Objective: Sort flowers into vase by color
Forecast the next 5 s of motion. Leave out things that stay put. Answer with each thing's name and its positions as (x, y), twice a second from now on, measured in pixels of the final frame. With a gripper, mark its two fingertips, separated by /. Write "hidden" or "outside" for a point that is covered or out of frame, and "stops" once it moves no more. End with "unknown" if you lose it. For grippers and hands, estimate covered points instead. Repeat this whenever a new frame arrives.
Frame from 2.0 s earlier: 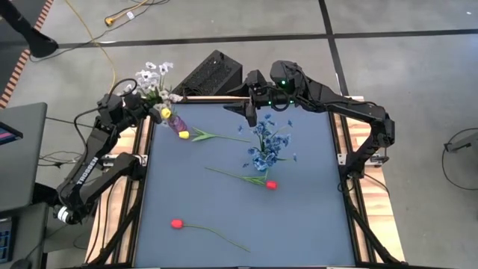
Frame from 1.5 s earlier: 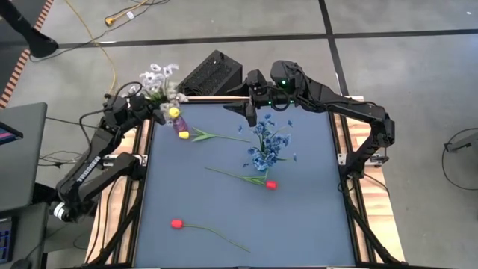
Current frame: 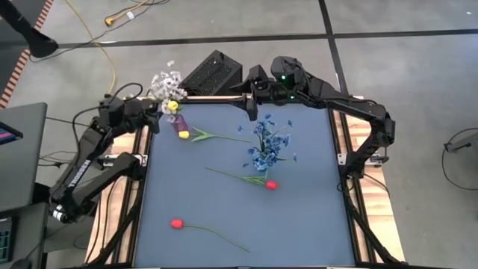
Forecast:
yellow tulip: (205, 136) (205, 136) (205, 136) (205, 136) (205, 136) (206, 136) (208, 133) (216, 130) (224, 132) stops
robot's left gripper: (157, 110)/(163, 113) (159, 128)/(161, 131) (152, 130)/(155, 133) (153, 133)/(155, 136) (153, 133)/(155, 136) (153, 133)/(155, 136) (155, 134)/(156, 138) (150, 131)/(146, 138) (149, 130)/(146, 137) (151, 127)/(148, 134) (157, 127)/(155, 133)
robot's right gripper: (225, 101)/(229, 91) (211, 107)/(216, 98) (209, 114)/(215, 108) (215, 132)/(221, 124) (232, 143)/(238, 134) (232, 143)/(237, 136) (233, 139)/(234, 138) (241, 111)/(241, 111) (230, 116)/(232, 114) (239, 136)/(242, 132) (248, 141)/(254, 133)

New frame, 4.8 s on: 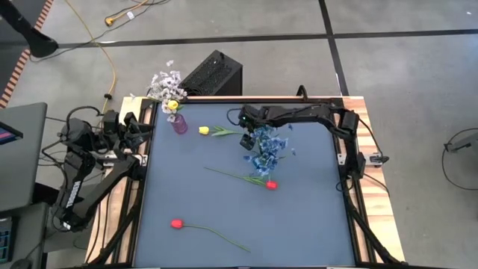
yellow tulip: (224, 132) (225, 132) (227, 132) (227, 127) (223, 98) (211, 75) (190, 73) (173, 92) (163, 103) stops
robot's left gripper: (154, 127)/(152, 133) (159, 127)/(157, 133) (160, 130)/(158, 135) (161, 132)/(159, 138) (169, 134)/(169, 139) (188, 141)/(187, 148) (206, 117)/(206, 124) (203, 109)/(203, 116) (200, 107)/(200, 115) (196, 109)/(196, 109) (199, 110)/(199, 110)
robot's right gripper: (245, 142)/(250, 134) (248, 140)/(255, 132) (253, 145)/(254, 143) (253, 134)/(253, 134) (253, 106)/(253, 106) (248, 81)/(248, 81) (223, 101)/(223, 101) (212, 115)/(212, 115) (211, 117)/(211, 117) (211, 115)/(211, 115) (211, 115)/(213, 105)

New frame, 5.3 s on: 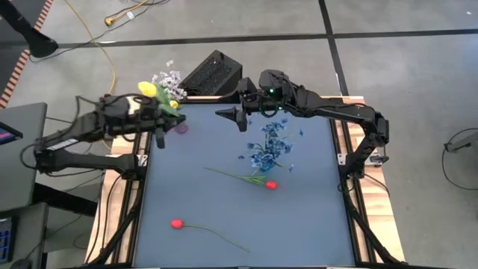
yellow tulip: (161, 101) (130, 100) (138, 101) (143, 95) (145, 92) (149, 92) (152, 93) (151, 97) (155, 101) (162, 103) (166, 105)
robot's left gripper: (185, 118)/(185, 118) (155, 112)/(155, 112) (149, 105)/(149, 105) (153, 97)/(153, 97) (155, 96)/(155, 96) (159, 97)/(159, 97) (158, 97)/(158, 97) (163, 101)/(163, 101) (163, 107)/(163, 107) (168, 111)/(168, 111) (175, 110)/(175, 110)

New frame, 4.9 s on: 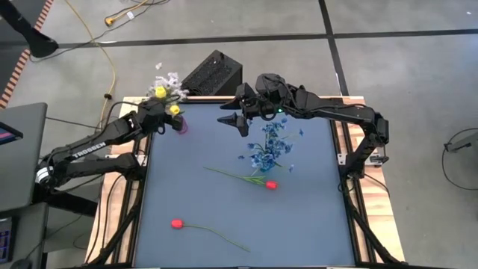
robot's left gripper: (173, 111)/(173, 111) (174, 112)/(174, 112) (175, 113)/(175, 113) (174, 115)/(177, 116) (168, 114)/(171, 116) (170, 112)/(172, 113) (161, 117)/(164, 119) (169, 143)/(171, 146) (179, 164)/(180, 167) (207, 171)/(207, 176) (223, 171)/(223, 176)
robot's right gripper: (217, 121)/(220, 109) (217, 122)/(220, 110) (217, 122)/(220, 110) (217, 126)/(219, 114) (217, 126)/(219, 114) (216, 127)/(219, 115) (216, 127)/(219, 115) (215, 134)/(217, 122) (221, 151)/(223, 139) (226, 179)/(228, 167) (241, 189)/(243, 175)

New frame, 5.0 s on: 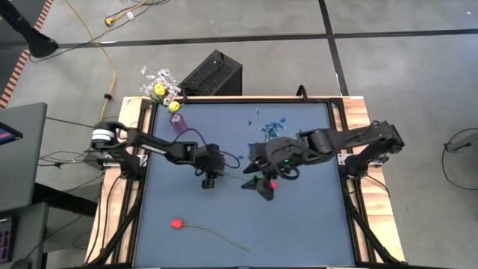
red tulip with leaves: (251, 179) (251, 179) (247, 177) (236, 168) (235, 141) (236, 115) (239, 113) (242, 113) (258, 123) (294, 139) (321, 149)
robot's left gripper: (223, 171)/(223, 176) (221, 170)/(220, 176) (217, 174)/(217, 174) (202, 171)/(202, 171) (205, 153)/(205, 153) (212, 143)/(212, 143) (214, 140)/(214, 140) (214, 139)/(214, 139) (218, 138)/(217, 143) (219, 134)/(219, 142) (219, 133)/(219, 139)
robot's right gripper: (241, 189)/(243, 175) (261, 172)/(265, 157) (276, 158)/(280, 144) (280, 150)/(284, 134) (258, 132)/(261, 115) (221, 141)/(222, 123) (219, 140)/(219, 123) (219, 133)/(219, 128) (229, 137)/(229, 136) (277, 143)/(277, 143) (313, 152)/(313, 152)

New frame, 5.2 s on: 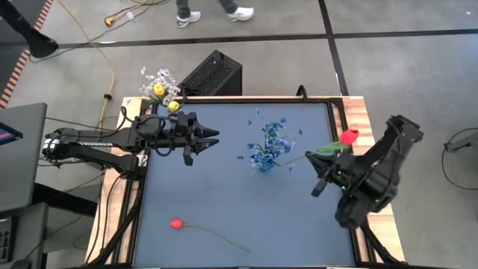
red tulip with leaves: (326, 149) (319, 140) (317, 143) (312, 145) (300, 145) (282, 142) (275, 137) (275, 139) (276, 138) stops
robot's right gripper: (307, 153)/(307, 153) (299, 143)/(300, 143) (294, 147)/(295, 147) (292, 149)/(292, 149) (287, 148)/(287, 148) (275, 147)/(275, 147) (270, 147)/(271, 146) (267, 154)/(267, 154) (265, 155)/(268, 152) (264, 159)/(271, 151) (272, 165)/(278, 156)

